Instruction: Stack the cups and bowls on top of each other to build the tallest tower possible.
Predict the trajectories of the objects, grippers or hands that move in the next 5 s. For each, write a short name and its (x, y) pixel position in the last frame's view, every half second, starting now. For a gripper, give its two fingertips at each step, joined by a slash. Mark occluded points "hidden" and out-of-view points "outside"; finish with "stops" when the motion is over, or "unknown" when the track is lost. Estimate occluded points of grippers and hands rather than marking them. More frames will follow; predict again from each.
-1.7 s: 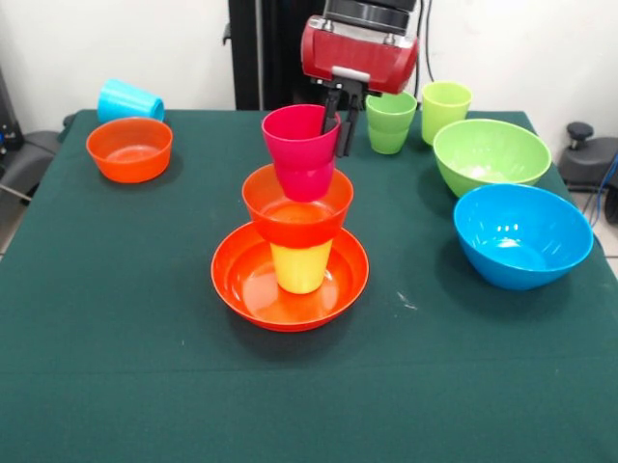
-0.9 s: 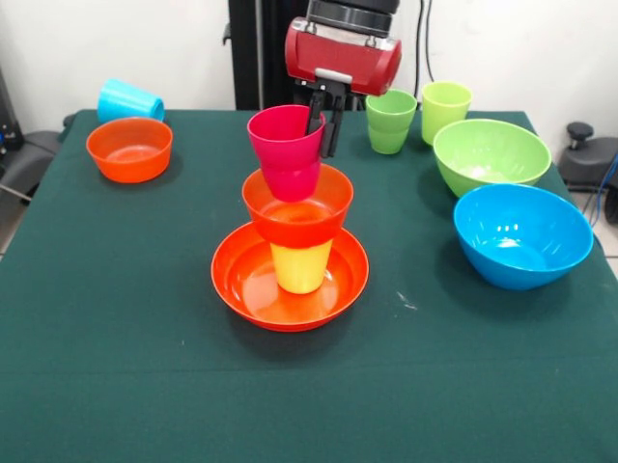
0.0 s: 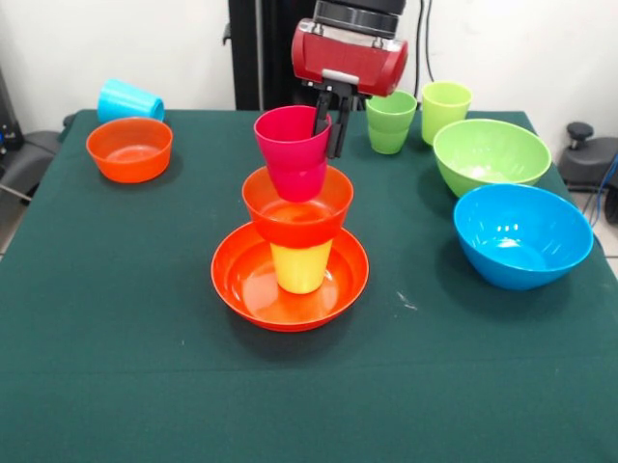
pink cup: (294, 152) (295, 160) (298, 167) (298, 170) (300, 176) stops
gripper: (326, 156)/(326, 156) (326, 163)/(326, 163) (328, 172)/(328, 172) (328, 175)/(328, 175) (331, 176)/(325, 175) (345, 181)/(309, 170) (343, 179)/(307, 169) (344, 169)/(308, 158) (347, 144)/(310, 133) (346, 118)/(307, 107) (322, 87)/(285, 77)

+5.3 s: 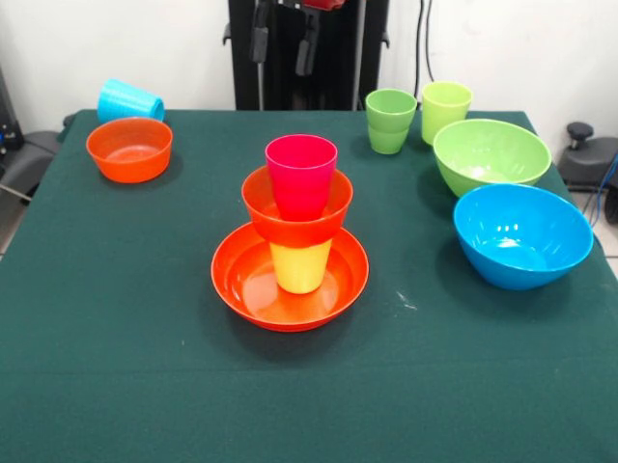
gripper: (300, 74)/(266, 64) (301, 68)/(270, 58) (322, 56)/(291, 48) (341, 52)/(311, 44) (342, 67)/(313, 60) (349, 78)/(320, 72) (371, 83)/(341, 78) (383, 88)/(353, 85) (340, 95)/(312, 92) (285, 81)/(257, 79) (238, 67)/(212, 65)

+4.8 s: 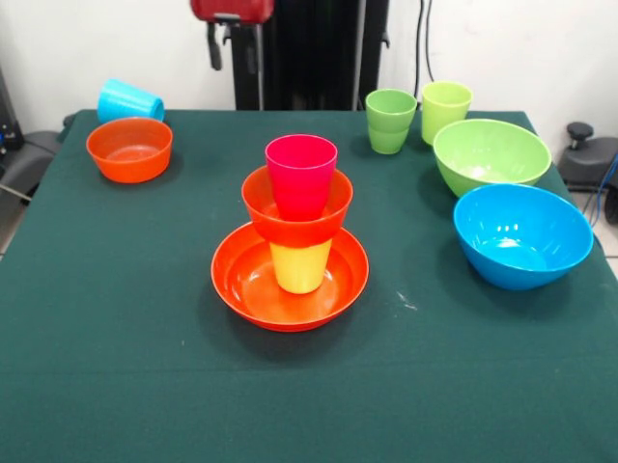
gripper: (257, 73)/(229, 70) (236, 68)/(209, 68) (242, 96)/(215, 98) (228, 100)/(199, 102) (199, 89)/(168, 88) (208, 102)/(176, 103) (213, 114)/(182, 115) (200, 115)/(170, 116) (201, 122)/(172, 123) (199, 126)/(170, 128) (193, 129)/(163, 131)

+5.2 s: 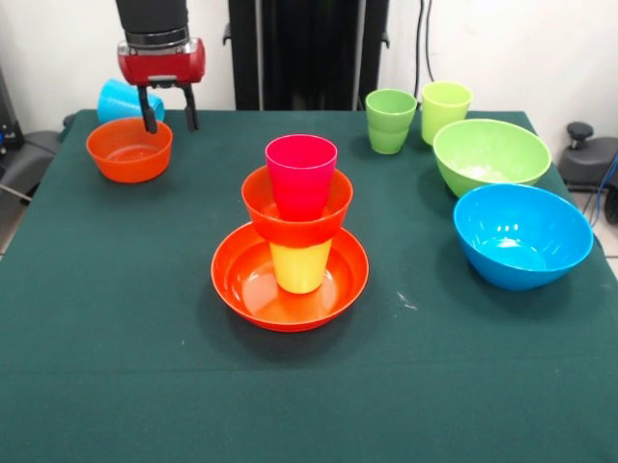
gripper: (192, 130)/(162, 132) (194, 142)/(164, 144) (197, 155)/(167, 157) (196, 157)/(167, 159) (184, 154)/(154, 155) (133, 137)/(103, 135) (135, 138)/(105, 137) (143, 142)/(114, 141) (155, 145)/(126, 145) (157, 135)/(127, 135) (168, 132)/(139, 133)

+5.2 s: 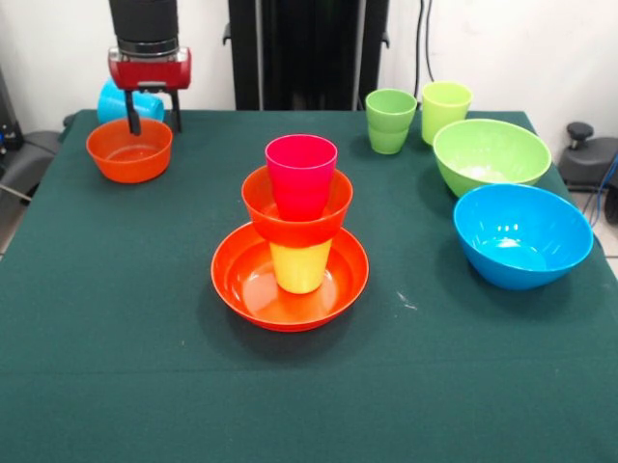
small orange bowl: (130, 150) (130, 150) (133, 148) (164, 127) (167, 123) (137, 136) (126, 141) stops
gripper: (175, 134)/(146, 134) (182, 134)/(153, 135) (200, 138)/(173, 140) (212, 146)/(195, 148) (204, 147)/(201, 148) (188, 141)/(188, 141) (166, 131)/(166, 131) (166, 131)/(166, 131) (180, 131)/(152, 131) (184, 132)/(156, 133) (197, 136)/(170, 138)

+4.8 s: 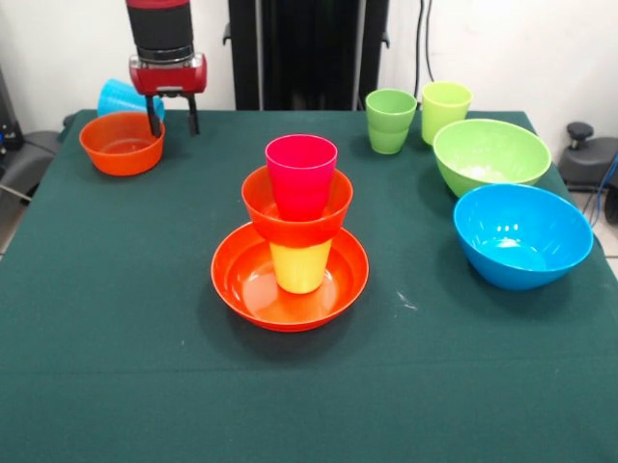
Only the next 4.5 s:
small orange bowl: (123, 144) (129, 139) (130, 141) (130, 143) (128, 142) (107, 124) (78, 86) (103, 92) (146, 86) (214, 63)
gripper: (196, 136)/(169, 137) (200, 137)/(173, 139) (192, 137)/(174, 138) (175, 138)/(175, 138) (172, 137)/(172, 137) (146, 114)/(146, 114) (117, 77)/(117, 77) (159, 87)/(159, 87) (198, 70)/(198, 70) (280, 46)/(280, 46)

